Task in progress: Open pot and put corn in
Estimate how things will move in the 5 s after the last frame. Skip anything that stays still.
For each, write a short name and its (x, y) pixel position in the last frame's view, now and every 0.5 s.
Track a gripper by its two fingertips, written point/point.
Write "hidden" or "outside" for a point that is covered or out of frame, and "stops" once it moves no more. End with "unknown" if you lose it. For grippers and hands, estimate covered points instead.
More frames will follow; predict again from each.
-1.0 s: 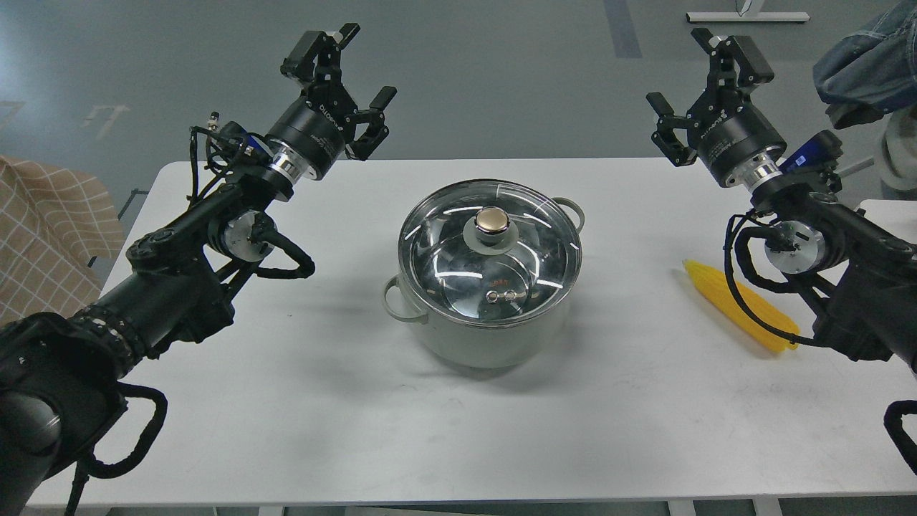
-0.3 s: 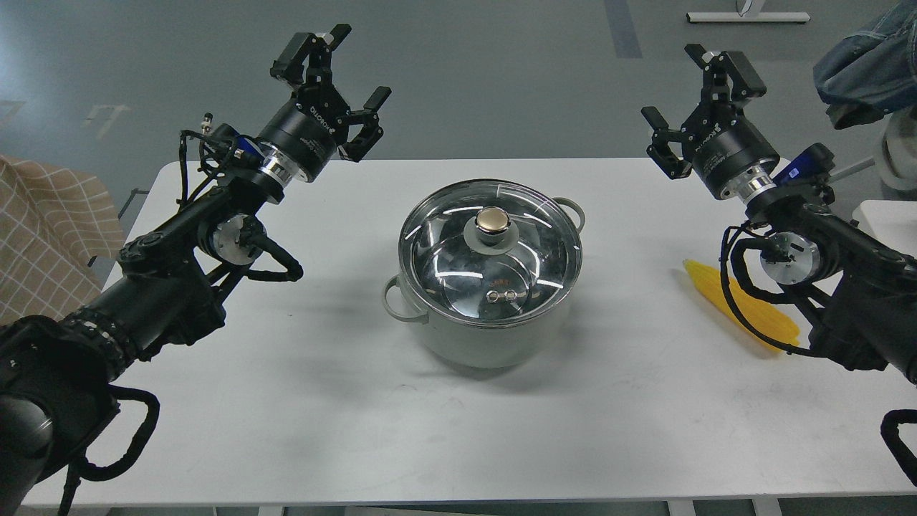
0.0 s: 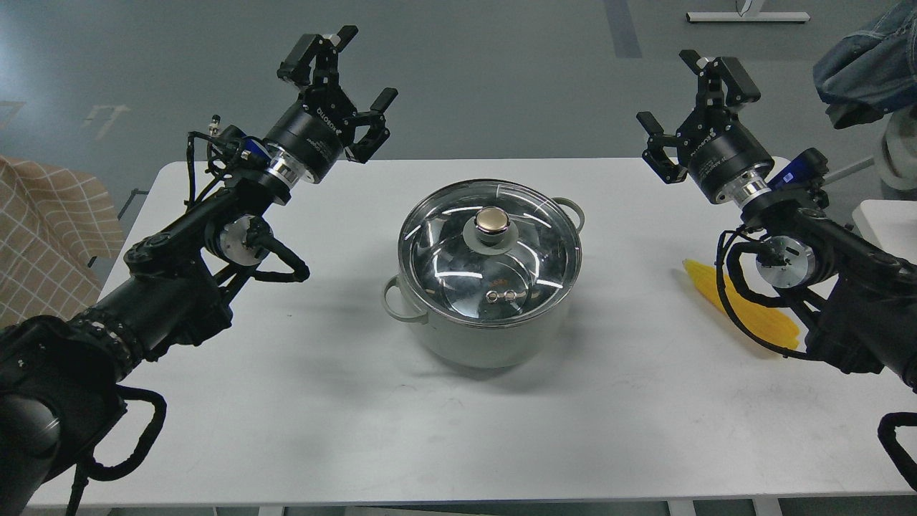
glass pot lid: (490, 249) (490, 249) (490, 249) (490, 249) (490, 249) (490, 249) (493, 243) (323, 168) (253, 234) (232, 279) (229, 296)
robot's left gripper: (349, 30)/(389, 86) (347, 22)/(390, 78) (339, 7)/(386, 64) outside/(449, 8) (529, 231)/(500, 177) (521, 238)/(490, 195) (504, 217)/(504, 217) (359, 113)/(359, 113) (231, 234)/(231, 234) (236, 256)/(229, 253) (236, 275)/(219, 267)
robot's right gripper: (689, 54)/(645, 111) (707, 48)/(662, 106) (712, 40)/(665, 98) (749, 50)/(702, 108) (756, 58)/(709, 116) (751, 64)/(704, 122) (747, 67)/(701, 125) (756, 65)/(709, 123) (753, 71)/(707, 129) (749, 78)/(704, 135) (748, 81)/(704, 138)

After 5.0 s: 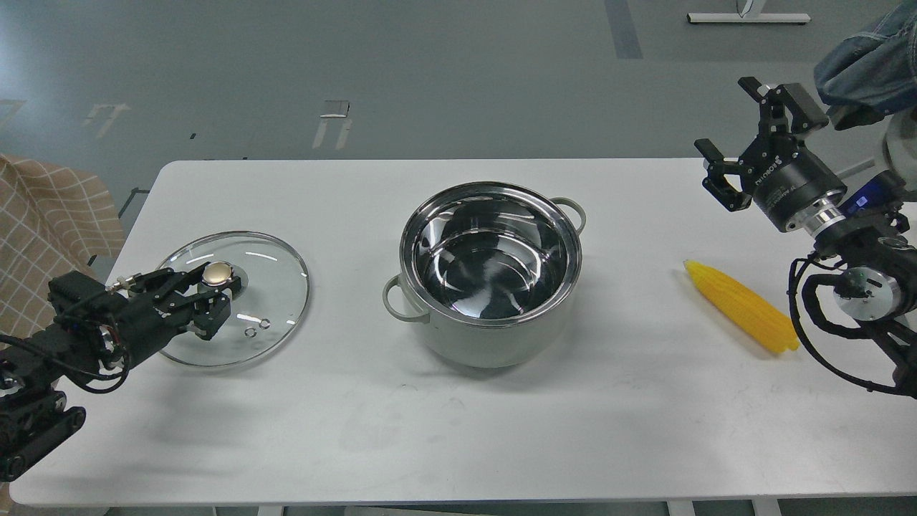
yellow corn cob: (742, 305) (742, 305) (742, 305) (742, 305) (742, 305) (742, 305) (742, 305) (724, 256) (585, 179) (524, 225) (502, 246)
robot's left gripper: (237, 276)/(219, 267) (252, 288)/(220, 273) (237, 247)/(190, 230) (191, 20)/(182, 58) outside outside outside outside/(297, 0) outside/(302, 2) outside/(295, 15) outside/(299, 16)
robot's right gripper: (748, 81)/(703, 138) (746, 80)/(702, 137) (749, 85)/(705, 142) (744, 41)/(735, 96) (761, 197)/(813, 187) (761, 288)/(810, 262) (739, 316)/(764, 300) (728, 276)/(730, 274) (595, 184)/(598, 181) (524, 241)/(529, 232) (502, 264)/(515, 240)

